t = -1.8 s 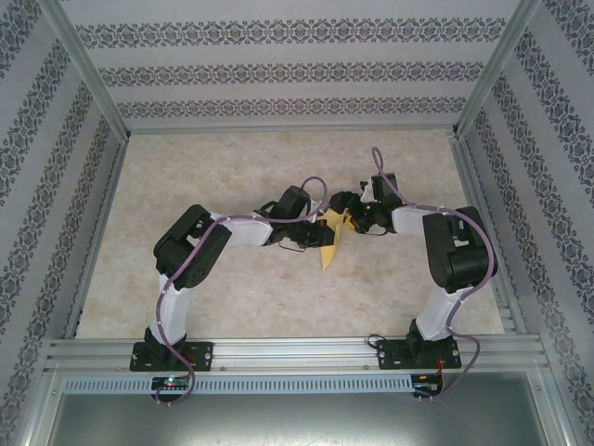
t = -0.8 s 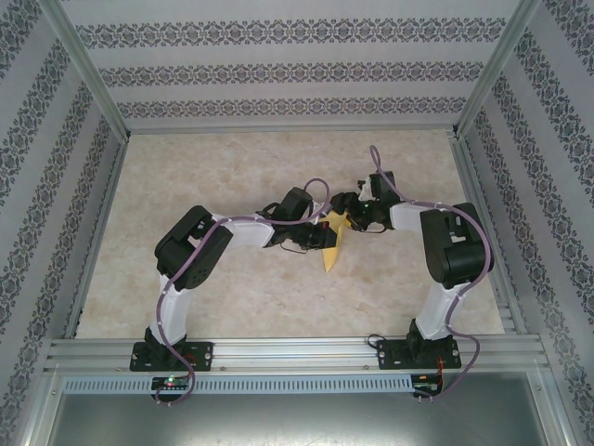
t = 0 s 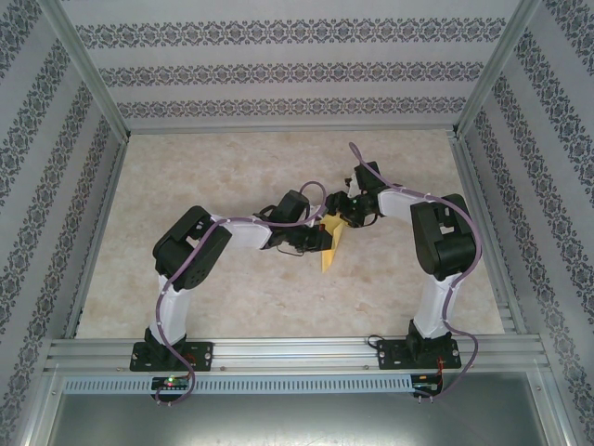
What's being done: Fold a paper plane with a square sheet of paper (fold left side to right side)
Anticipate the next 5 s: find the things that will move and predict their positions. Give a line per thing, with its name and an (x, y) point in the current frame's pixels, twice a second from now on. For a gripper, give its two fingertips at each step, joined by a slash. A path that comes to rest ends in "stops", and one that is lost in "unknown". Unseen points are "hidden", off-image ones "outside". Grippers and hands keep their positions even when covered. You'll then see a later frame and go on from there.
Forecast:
robot's left gripper: (333, 247)/(333, 247) (331, 242)/(332, 241) (326, 241)/(326, 241) (324, 243)/(325, 243) (324, 245)/(324, 245) (324, 245)/(324, 245) (323, 245)/(324, 245) (321, 245)/(327, 244) (320, 247)/(332, 246) (323, 255)/(340, 259) (326, 260)/(342, 267)

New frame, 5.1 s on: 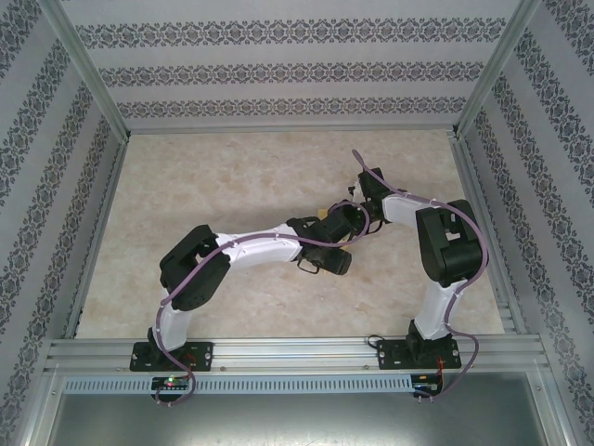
robot's left gripper: (326, 259)/(342, 266) (321, 256)/(338, 266) (329, 255)/(344, 267) (329, 254)/(336, 260) (328, 261)/(330, 262) (331, 259)/(333, 260) (329, 256)/(330, 256) (333, 247)/(334, 247) (330, 248)/(330, 248) (327, 246)/(327, 246) (324, 246)/(324, 246)
robot's right gripper: (328, 222)/(339, 228) (328, 222)/(339, 228) (328, 222)/(339, 228) (328, 222)/(339, 228) (328, 222)/(339, 228) (332, 210)/(347, 221) (355, 206)/(367, 217) (350, 217)/(359, 225) (337, 218)/(347, 225) (334, 224)/(344, 231) (328, 229)/(338, 236)

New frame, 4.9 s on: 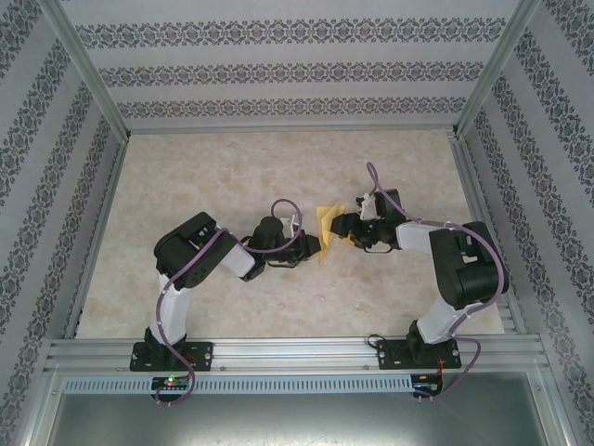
robot's left gripper: (324, 246)/(325, 246) (324, 246)/(324, 246) (323, 248)/(326, 245) (312, 238)/(318, 233) (315, 229)/(320, 224) stops
robot's right gripper: (329, 229)/(339, 236) (326, 225)/(335, 232) (326, 226)/(335, 232) (326, 226)/(335, 233) (326, 226)/(335, 233) (326, 226)/(335, 233) (326, 226)/(335, 233) (326, 226)/(336, 233) (328, 208)/(340, 216) (325, 213)/(337, 221) (324, 213)/(335, 222)

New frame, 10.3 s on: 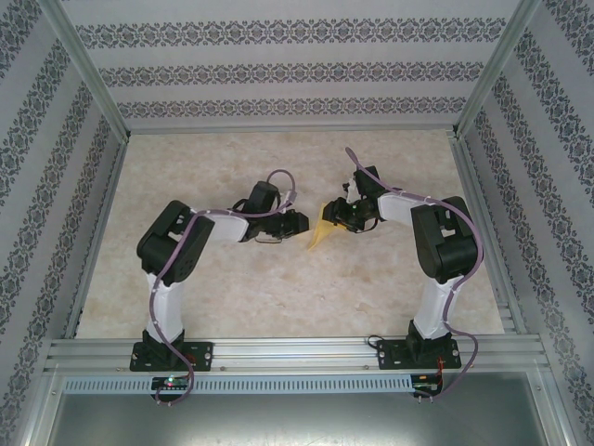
robot's left gripper: (306, 229)/(311, 227) (320, 233)/(322, 232) (327, 239)/(329, 238) (321, 246)/(323, 245) (318, 246)/(321, 246) (317, 247)/(319, 246) stops
robot's right gripper: (325, 219)/(336, 224) (325, 219)/(336, 224) (325, 219)/(335, 224) (325, 219)/(335, 224) (325, 219)/(335, 224) (325, 219)/(335, 224) (326, 218)/(336, 223) (331, 222)/(335, 223) (321, 231)/(325, 233) (323, 228)/(327, 229) (331, 225)/(335, 227)

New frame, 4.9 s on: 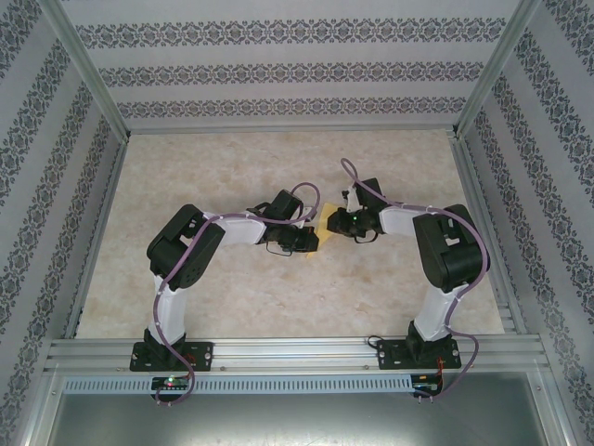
robot's right gripper: (329, 227)/(333, 228) (334, 222)/(339, 223) (346, 213)/(351, 215) (329, 215)/(333, 217) (335, 216)/(339, 218) (339, 215)/(343, 217) (347, 211)/(350, 212) (352, 205)/(354, 207) (350, 192)/(352, 194) (324, 222)/(326, 223) (327, 226)/(329, 227)

